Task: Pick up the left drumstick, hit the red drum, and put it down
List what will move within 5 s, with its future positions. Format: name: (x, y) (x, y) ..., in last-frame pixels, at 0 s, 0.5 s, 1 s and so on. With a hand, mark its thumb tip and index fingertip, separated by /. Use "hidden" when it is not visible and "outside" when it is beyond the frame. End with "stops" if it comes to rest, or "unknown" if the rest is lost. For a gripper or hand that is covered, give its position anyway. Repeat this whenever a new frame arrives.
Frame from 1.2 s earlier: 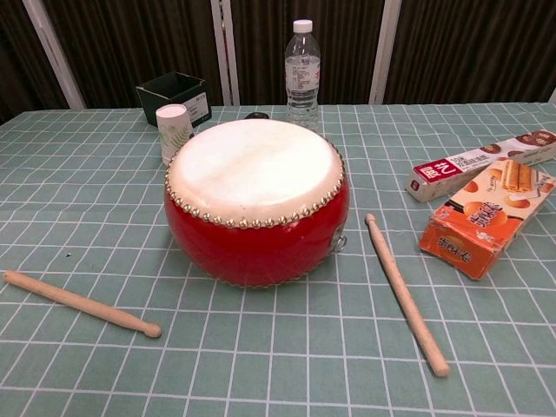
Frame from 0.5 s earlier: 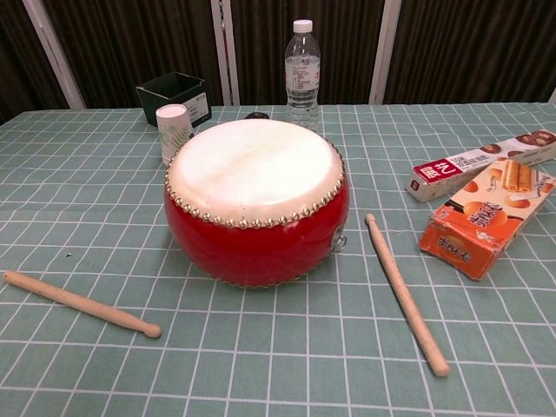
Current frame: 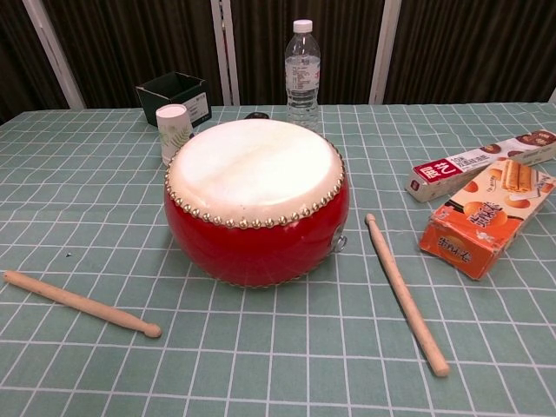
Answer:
wooden drumstick: (82, 303) (82, 303) (82, 303) (82, 303) (82, 303) (85, 288) (89, 268) (94, 198) (124, 101) (132, 114) (109, 165)
left robot hand: outside (6, 262)/(29, 214) (26, 286)/(46, 258) (33, 299)/(47, 276) (43, 300)/(54, 284) (46, 282)/(54, 268) (49, 258)/(52, 247) (53, 197)/(54, 184) (84, 114)/(80, 97) (95, 127)/(92, 111) (76, 179)/(74, 165)

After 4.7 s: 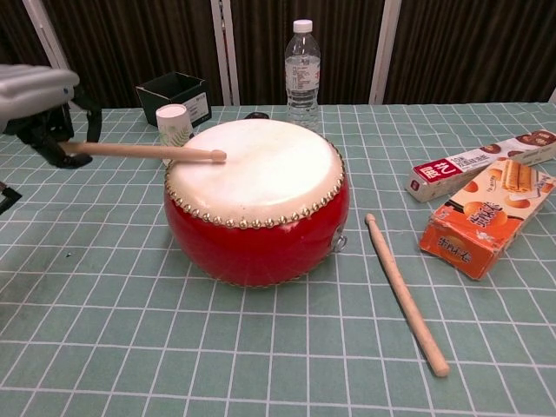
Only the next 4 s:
wooden drumstick: (128, 150) (103, 169) hidden (131, 160) (118, 131) (96, 180) (88, 248) (95, 273) (100, 280)
left robot hand: (92, 159)/(91, 145) (79, 149)/(77, 138) (112, 24)/(107, 20) (101, 129)/(98, 118) (82, 145)/(80, 129) (59, 186)/(58, 171) (50, 244)/(51, 233) (34, 271)/(70, 212) outside

